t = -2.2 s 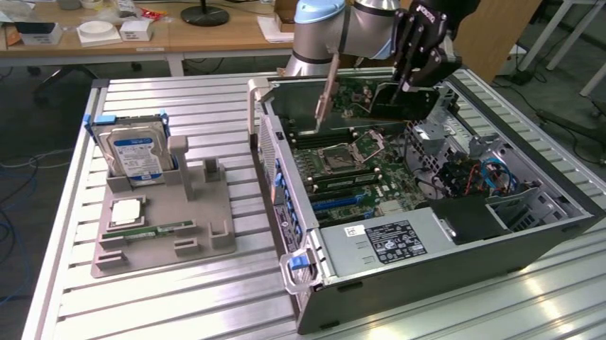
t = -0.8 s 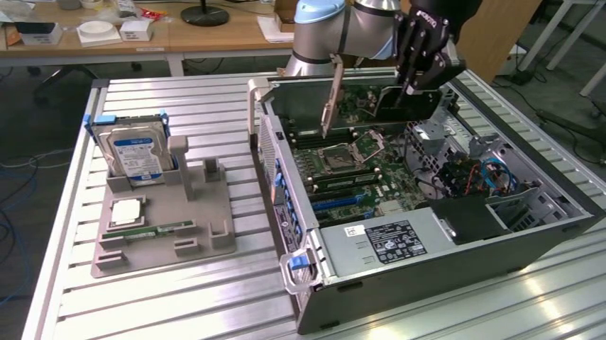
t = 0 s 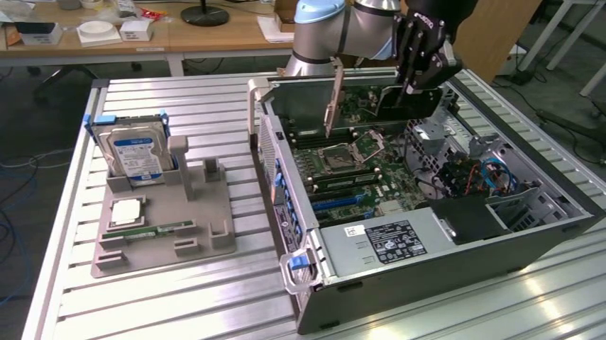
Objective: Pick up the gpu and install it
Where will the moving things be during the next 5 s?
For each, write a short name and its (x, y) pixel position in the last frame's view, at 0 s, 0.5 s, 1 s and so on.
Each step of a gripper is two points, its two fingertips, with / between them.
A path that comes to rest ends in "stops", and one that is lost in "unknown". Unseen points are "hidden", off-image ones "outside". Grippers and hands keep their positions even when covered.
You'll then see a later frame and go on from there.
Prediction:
graphics card: (383, 103) (381, 104) (381, 105) (381, 106) (380, 106) (380, 107) (380, 108) (380, 108) (379, 111) (377, 114) (376, 119)
gripper: (397, 99)/(402, 106) (394, 100)/(399, 107) (394, 101)/(398, 108) (393, 101)/(398, 108) (393, 101)/(398, 108) (393, 102)/(398, 109) (393, 103)/(398, 110) (392, 103)/(398, 110) (392, 105)/(397, 112) (390, 109)/(396, 116) (389, 114)/(394, 121)

